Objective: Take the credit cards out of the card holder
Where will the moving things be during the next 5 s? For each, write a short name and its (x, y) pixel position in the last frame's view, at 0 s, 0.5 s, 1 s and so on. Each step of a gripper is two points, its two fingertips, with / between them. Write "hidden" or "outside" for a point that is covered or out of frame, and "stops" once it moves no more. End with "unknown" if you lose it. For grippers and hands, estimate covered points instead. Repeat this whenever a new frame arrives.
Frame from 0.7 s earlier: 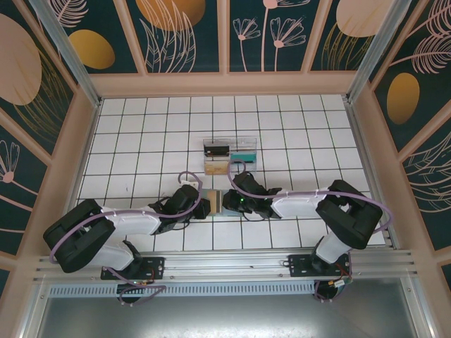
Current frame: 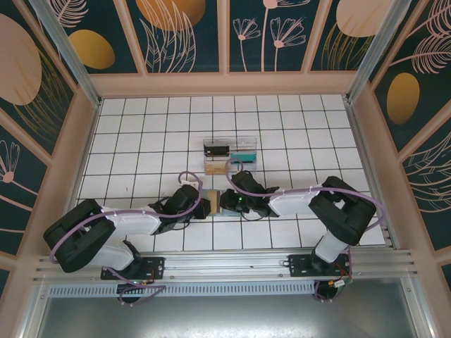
gold card with black stripe: (214, 202) (217, 202) (220, 202) (220, 201) (222, 201) (236, 196) (237, 181) (221, 171) hidden hidden hidden
robot's left gripper: (206, 205)/(209, 205) (206, 205)/(209, 205) (206, 205)/(209, 205) (206, 205)/(209, 205) (206, 205)/(209, 205) (206, 205)/(209, 205) (192, 197)/(212, 196) (174, 193)/(194, 189) (166, 196)/(186, 192) stops
robot's right gripper: (221, 202)/(224, 202) (221, 203)/(222, 203) (227, 202)/(227, 202) (226, 202)/(229, 203) (228, 201)/(228, 201) (243, 196)/(243, 196) (243, 182)/(243, 182) (224, 171)/(224, 171) (216, 167)/(216, 166) stops

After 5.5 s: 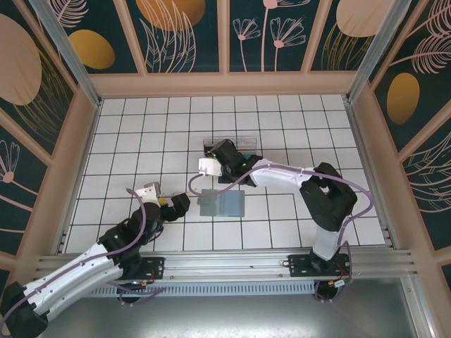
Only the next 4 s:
robot's left gripper: (165, 199)/(185, 194) (165, 199)/(185, 195) (165, 200)/(185, 195) (165, 201)/(186, 197) (168, 197)/(190, 192) (156, 173)/(181, 166) (116, 166)/(140, 154) (101, 169)/(123, 155) (114, 159)/(139, 151)
robot's right gripper: (221, 166)/(221, 166) (221, 168)/(221, 165) (221, 156)/(222, 151) (229, 153)/(232, 147) (237, 161)/(247, 154) (271, 155)/(298, 152) (304, 156)/(330, 161) (308, 154)/(332, 160) (306, 150)/(330, 155)

